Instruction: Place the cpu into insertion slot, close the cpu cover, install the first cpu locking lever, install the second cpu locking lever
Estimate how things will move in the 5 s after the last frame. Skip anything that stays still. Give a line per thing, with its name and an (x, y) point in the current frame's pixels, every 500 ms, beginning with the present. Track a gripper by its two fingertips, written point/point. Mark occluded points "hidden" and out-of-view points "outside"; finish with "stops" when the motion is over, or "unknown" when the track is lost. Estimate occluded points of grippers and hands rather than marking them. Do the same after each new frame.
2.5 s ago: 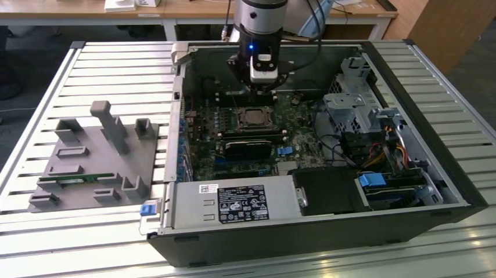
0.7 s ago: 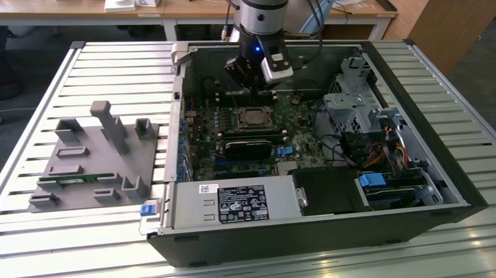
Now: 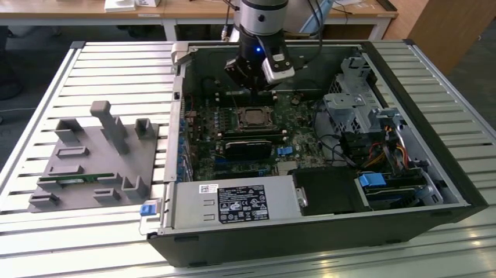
gripper: (253, 105)/(253, 105) (251, 106)/(251, 106) (246, 106)/(246, 106) (242, 106)/(242, 106) (243, 106)/(243, 106) (242, 105)/(242, 105) (241, 105)/(240, 105) (236, 105)/(236, 105) (232, 106)/(232, 106) (230, 105)/(230, 105) (227, 103)/(227, 103)

